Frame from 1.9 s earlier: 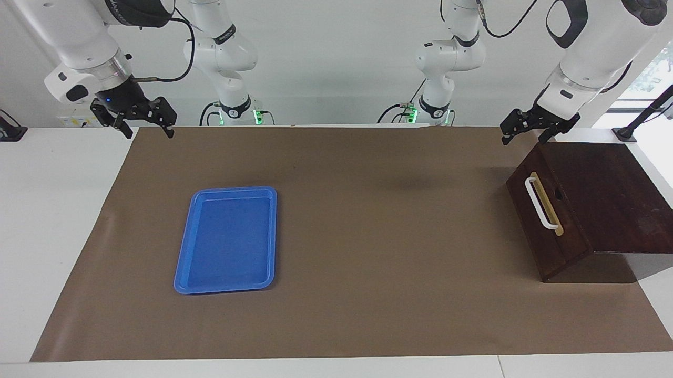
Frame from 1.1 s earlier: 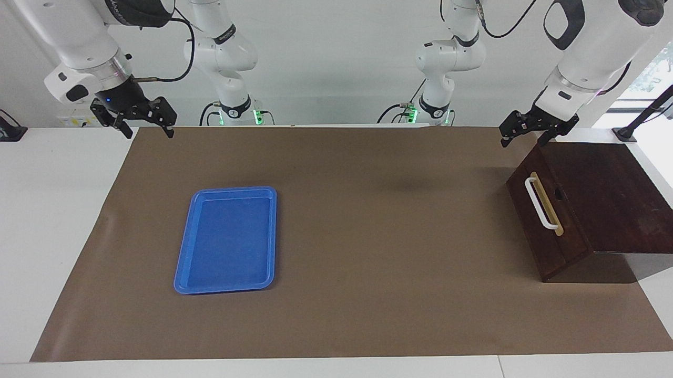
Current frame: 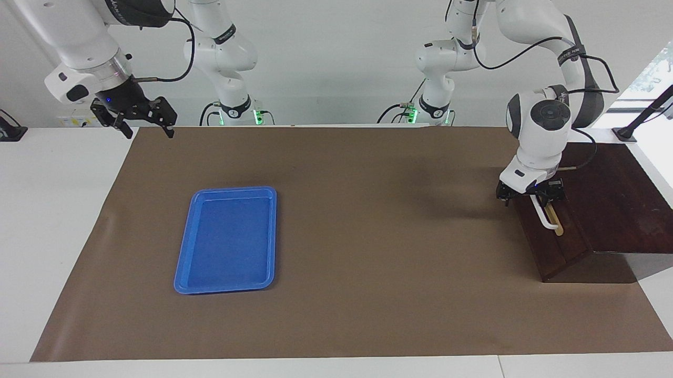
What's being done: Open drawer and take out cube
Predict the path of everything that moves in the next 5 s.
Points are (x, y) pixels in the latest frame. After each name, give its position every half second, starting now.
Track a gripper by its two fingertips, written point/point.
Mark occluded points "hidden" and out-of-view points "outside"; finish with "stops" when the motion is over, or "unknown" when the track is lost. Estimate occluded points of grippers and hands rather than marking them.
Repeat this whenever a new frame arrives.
wooden drawer with white handle: (588, 205) (581, 205) (546, 205) (537, 205) (530, 205) stops
yellow cube: hidden hidden (538, 194) (529, 194) (523, 194) (520, 194) (520, 194) (520, 194) (520, 194) (522, 195) (523, 186)
robot's left gripper: (509, 204)/(544, 204) (498, 209)/(531, 208) (459, 211)/(491, 209) (455, 211)/(487, 209) (443, 207)/(474, 205) (453, 202)/(485, 198) (521, 189)/(544, 172) (547, 198)/(543, 172) (542, 204)/(527, 179) (535, 206)/(523, 186) (547, 195)/(537, 180)
robot's right gripper: (132, 136)/(170, 135) (132, 136)/(171, 135) (136, 136)/(173, 137) (144, 134)/(178, 138) (144, 134)/(178, 138) (144, 134)/(178, 137) (144, 134)/(178, 137) (143, 134)/(178, 137) (143, 134)/(178, 138) (155, 135)/(188, 142) (189, 139)/(212, 152)

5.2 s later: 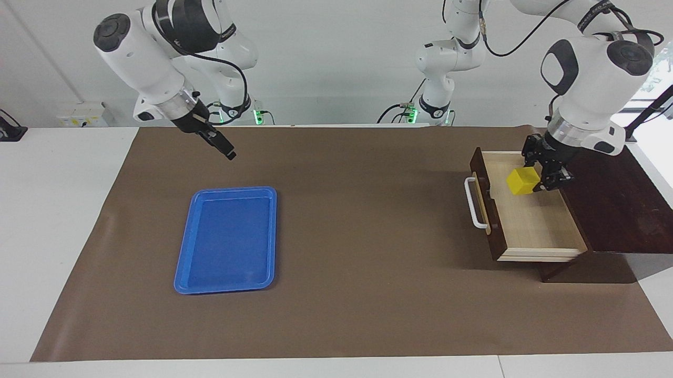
yellow cube: (523, 181) (441, 177) (383, 173) (367, 171) stops
robot's left gripper: (539, 189)/(528, 174) (449, 184)/(440, 169) (391, 181)/(382, 167) (379, 179)/(371, 165) stops
robot's right gripper: (211, 142)/(231, 156) (273, 152)/(287, 172) (310, 157)/(321, 179) (322, 154)/(332, 178) (332, 157)/(343, 180) (341, 157)/(352, 180) (350, 165)/(359, 189) (351, 166)/(360, 190) (355, 164)/(365, 188) (354, 165)/(364, 189) (358, 170)/(364, 184)

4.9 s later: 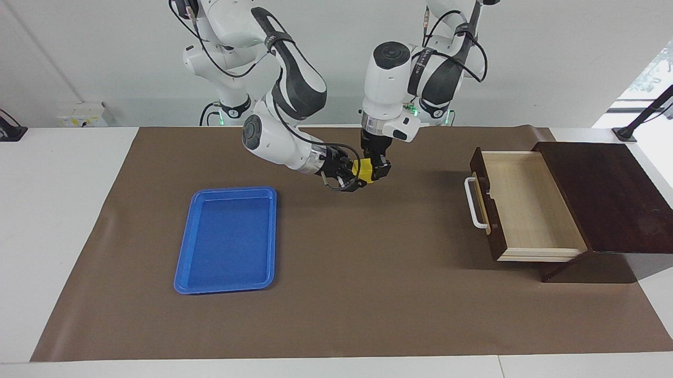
wooden drawer with white handle: (528, 205) (528, 205) (528, 205) (528, 205) (531, 205) (554, 205) (581, 205) (588, 205) stops
yellow cube: (363, 170) (364, 171) (364, 172) (335, 182) (275, 207) (236, 221) (234, 223) stops
robot's left gripper: (375, 180)/(368, 166) (375, 180)/(368, 166) (398, 190)/(384, 167) (461, 212)/(449, 186) (491, 216)/(482, 191) (522, 215)/(511, 189) (554, 210)/(542, 185) (521, 202)/(519, 177) (505, 162)/(524, 145) (495, 150)/(525, 143) (488, 146)/(522, 144)
robot's right gripper: (358, 170)/(364, 184) (358, 170)/(364, 184) (357, 171)/(363, 186) (331, 180)/(335, 196) (273, 206)/(272, 223) (234, 218)/(234, 234) (234, 221)/(234, 235) (233, 219)/(234, 237) (225, 214)/(228, 238) (201, 199)/(211, 221) (173, 181)/(201, 189)

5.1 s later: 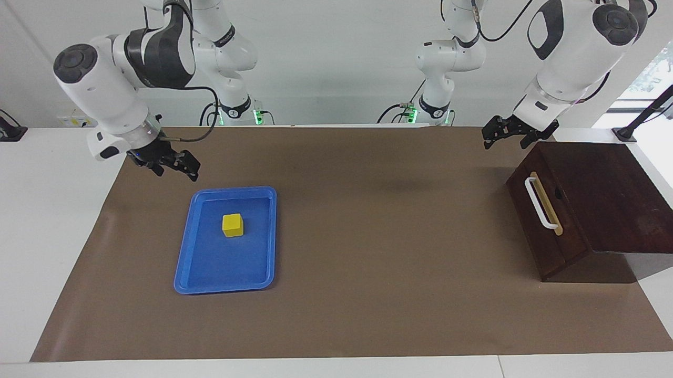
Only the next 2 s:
robot's right gripper: (163, 174)/(195, 178) (141, 138)/(179, 137) (143, 144)/(181, 142) (140, 136)/(179, 133) (138, 137)/(177, 135)

